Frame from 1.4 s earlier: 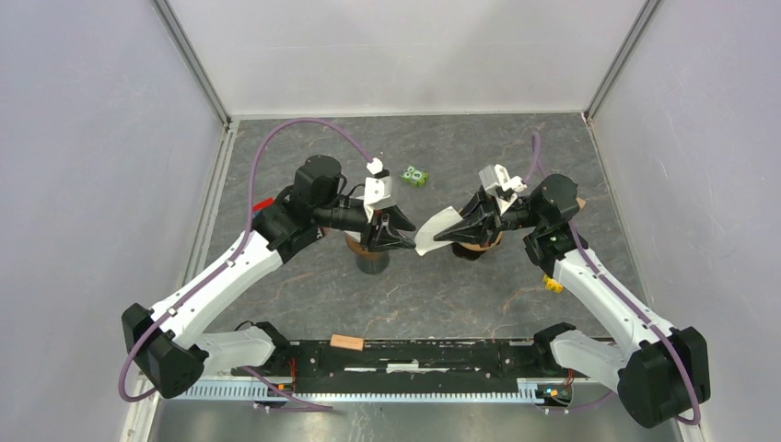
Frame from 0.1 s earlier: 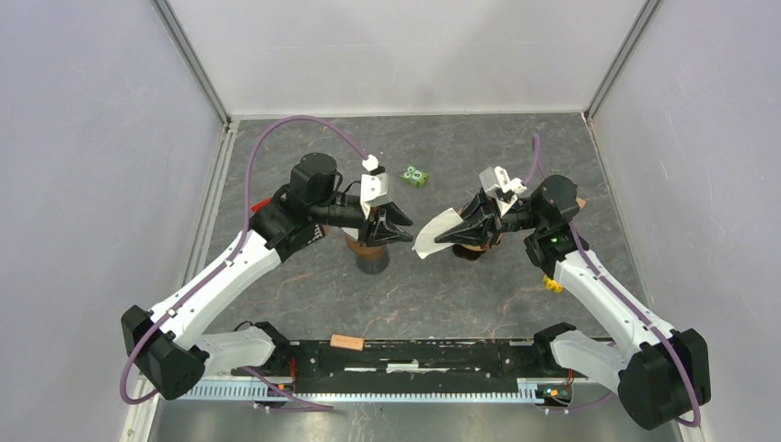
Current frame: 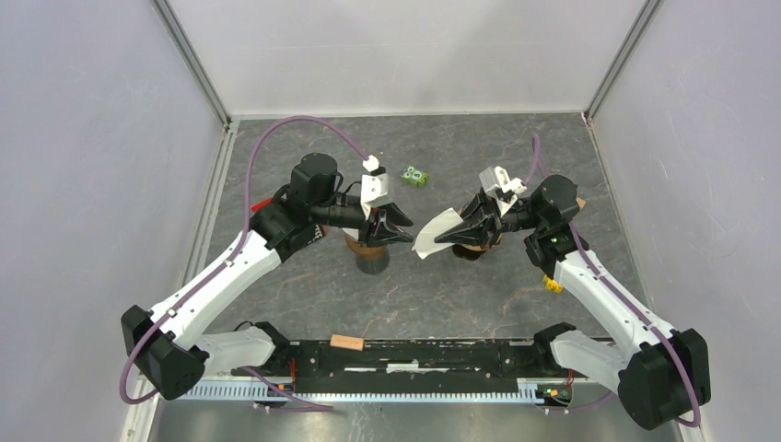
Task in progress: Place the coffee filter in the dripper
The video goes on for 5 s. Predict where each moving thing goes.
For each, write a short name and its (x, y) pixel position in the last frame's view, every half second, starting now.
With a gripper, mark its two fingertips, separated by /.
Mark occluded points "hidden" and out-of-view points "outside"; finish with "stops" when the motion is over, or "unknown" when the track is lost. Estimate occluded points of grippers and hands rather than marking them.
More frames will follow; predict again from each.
robot's left gripper: (413, 225)/(413, 238) (414, 228)/(413, 241) (415, 229)/(415, 242) (416, 232)/(415, 245) (418, 228)/(418, 239) (419, 229)/(418, 240) (419, 234)/(418, 246) (420, 237)/(418, 249) (421, 235)/(420, 247) (440, 223)/(439, 228) (442, 219)/(442, 219)

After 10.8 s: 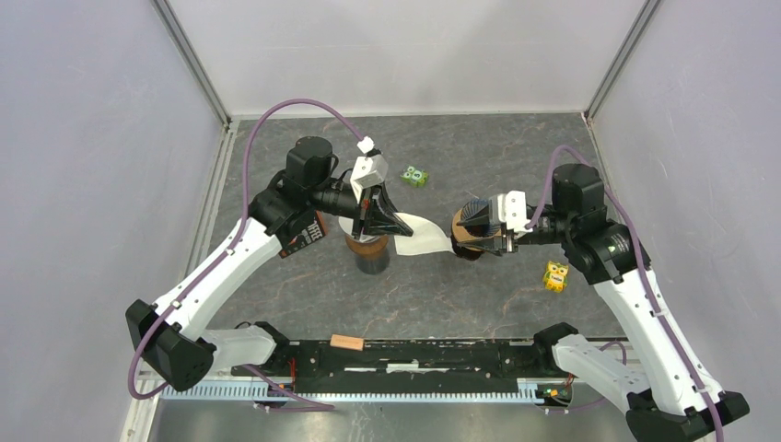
robot's left gripper: (413, 232)/(413, 232) (415, 228)/(415, 228) (414, 231)/(414, 231) (412, 236)/(412, 236) (409, 249)/(409, 249) (411, 248)/(411, 248) (411, 247)/(411, 247) (410, 249)/(410, 249) (413, 243)/(413, 243) stops
robot's right gripper: (457, 241)/(457, 224) (450, 241)/(450, 222) (449, 229)/(450, 223) (450, 234)/(450, 231) (451, 244)/(451, 240) (448, 252)/(447, 249) (446, 246)/(446, 245) (445, 243)/(445, 241) (445, 252)/(444, 250) stops

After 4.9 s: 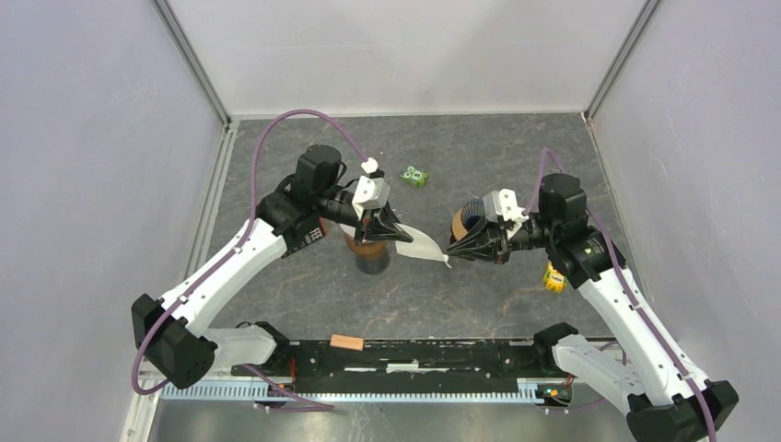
white paper coffee filter: (419, 244) (419, 243) (420, 241) (420, 239) (420, 236) (421, 232) (423, 227) (424, 226) (427, 218) (431, 205) (431, 210)
robot's left gripper: (413, 239)/(413, 239) (414, 233)/(414, 233) (413, 236)/(413, 236) (412, 237)/(412, 237) (413, 236)/(413, 236) (414, 228)/(414, 228) (419, 220)/(419, 220) (417, 224)/(417, 224) (419, 223)/(419, 223) (428, 204)/(428, 204) (438, 203)/(438, 203)
robot's right gripper: (448, 250)/(447, 249) (447, 254)/(446, 250) (453, 241)/(453, 218) (449, 257)/(447, 236) (446, 243)/(446, 241) (450, 228)/(450, 228) (455, 214)/(455, 214) (455, 241)/(459, 212) (450, 223)/(450, 221) (453, 199)/(453, 199) (453, 191)/(456, 188)

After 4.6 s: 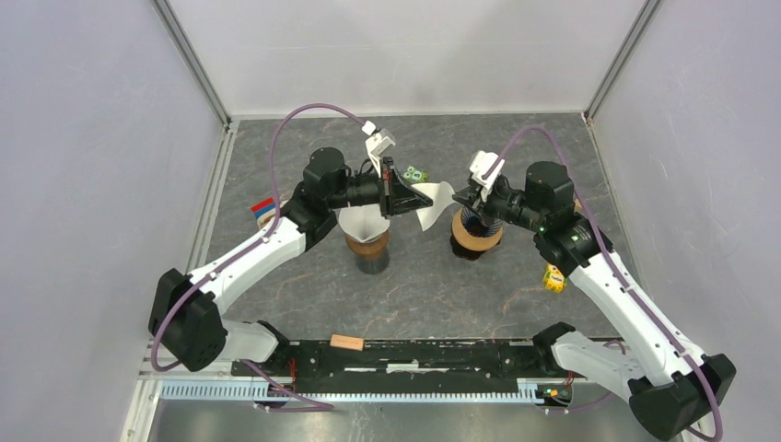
white paper coffee filter: (432, 203) (430, 212) (428, 222) (415, 251) (408, 266) (408, 264) (408, 261) (409, 258) stops
robot's left gripper: (432, 201)/(432, 201) (437, 206)/(437, 206) (420, 219)/(420, 219) (401, 255)/(401, 255) (398, 261)/(398, 261) (398, 258)/(398, 258) (400, 255)/(400, 255) (401, 253)/(401, 253) (402, 249)/(402, 249) stops
robot's right gripper: (453, 195)/(453, 195) (458, 187)/(460, 184) (471, 193)/(480, 182) (453, 254)/(453, 238) (440, 268)/(437, 252) (436, 272)/(432, 256) (433, 271)/(429, 256) (432, 269)/(429, 255) (432, 269)/(428, 252) (436, 270)/(433, 254) (433, 254)/(432, 250)

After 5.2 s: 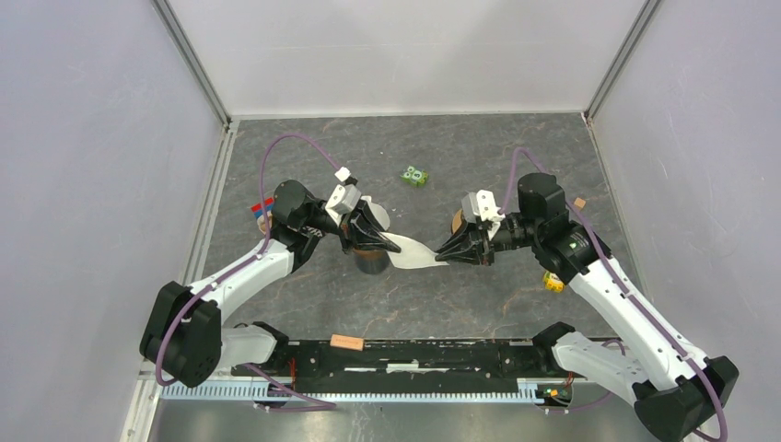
robot's right gripper: (435, 256)/(434, 253) (438, 257)/(438, 253) (439, 256)/(438, 255) (438, 253)/(438, 253) (438, 241)/(438, 241) (440, 233)/(440, 233) (446, 256)/(445, 235) (441, 249)/(440, 238) (440, 243)/(440, 242) (442, 233)/(442, 233) (432, 241)/(432, 241)

